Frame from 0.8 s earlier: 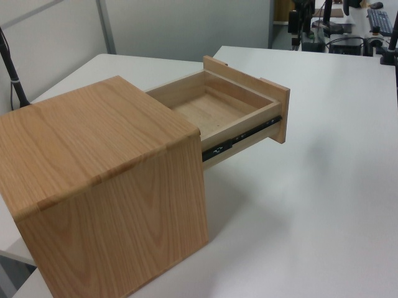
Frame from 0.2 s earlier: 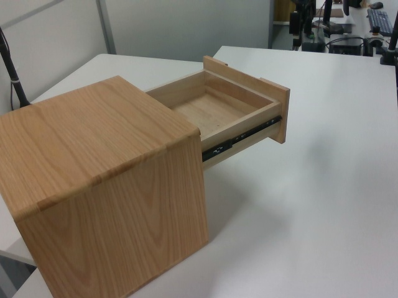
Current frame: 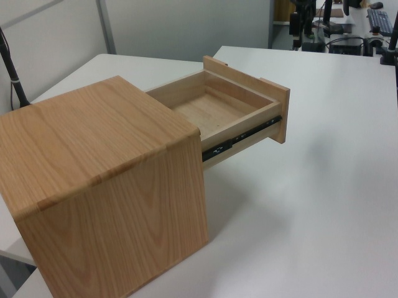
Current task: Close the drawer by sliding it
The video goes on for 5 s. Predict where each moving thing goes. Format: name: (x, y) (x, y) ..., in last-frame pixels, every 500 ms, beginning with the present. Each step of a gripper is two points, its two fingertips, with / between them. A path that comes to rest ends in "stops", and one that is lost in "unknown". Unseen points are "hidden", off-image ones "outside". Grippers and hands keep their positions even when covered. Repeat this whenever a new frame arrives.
wooden drawer: (215, 112) (215, 112) (215, 112) (215, 112) (211, 114) (190, 123) (159, 136) (139, 145) hidden hidden hidden
gripper: (308, 34)/(298, 47) (306, 40)/(297, 53) (303, 53)/(311, 60) (300, 64)/(301, 64) (268, 82)/(268, 82) (234, 99)/(234, 99) (207, 116)/(208, 116) (181, 148)/(181, 148) (172, 152)/(173, 152) (166, 150)/(166, 150) (180, 129)/(180, 129)

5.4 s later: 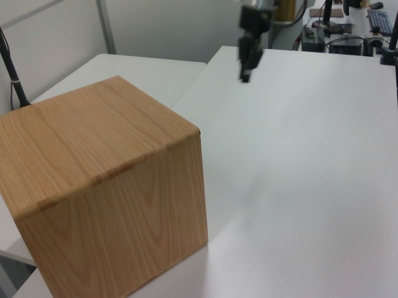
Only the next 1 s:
gripper: (243, 80)/(245, 83) (301, 35)/(307, 44) (315, 27)/(310, 38)

